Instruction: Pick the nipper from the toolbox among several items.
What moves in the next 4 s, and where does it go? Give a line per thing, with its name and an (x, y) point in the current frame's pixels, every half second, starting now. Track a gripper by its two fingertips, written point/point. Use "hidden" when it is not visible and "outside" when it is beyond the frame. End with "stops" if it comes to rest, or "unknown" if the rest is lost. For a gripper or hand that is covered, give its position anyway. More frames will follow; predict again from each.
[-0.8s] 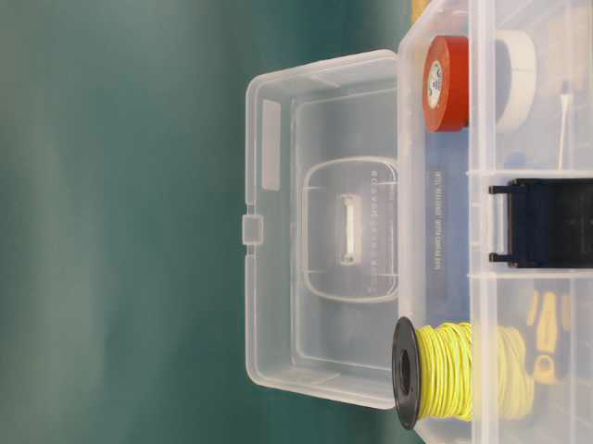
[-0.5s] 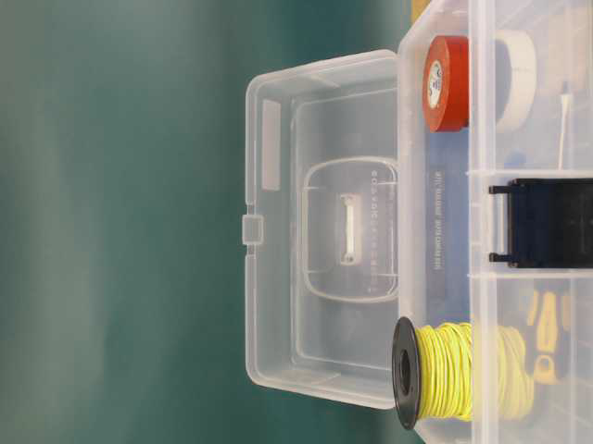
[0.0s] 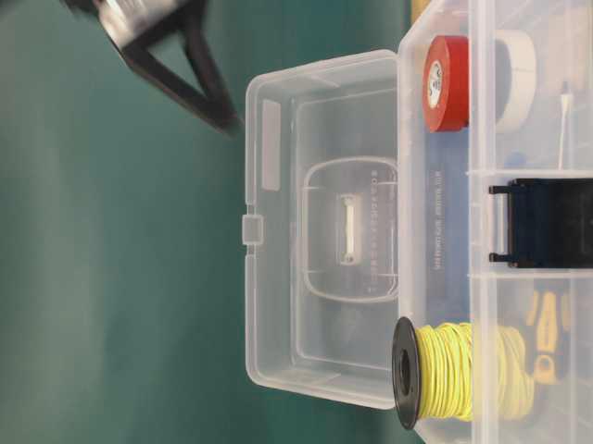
blue-handled nipper pliers: (512, 235) (512, 235) (512, 235) (418, 224) (324, 213) (444, 204) (559, 199) hidden hidden
black robot gripper: (241, 131)/(232, 136) (381, 177)/(367, 180) (520, 222)/(502, 225) (421, 212)/(406, 211) (320, 203)/(310, 197) (442, 193)/(421, 190) (560, 187)/(528, 187) outside (498, 139)/(450, 155)

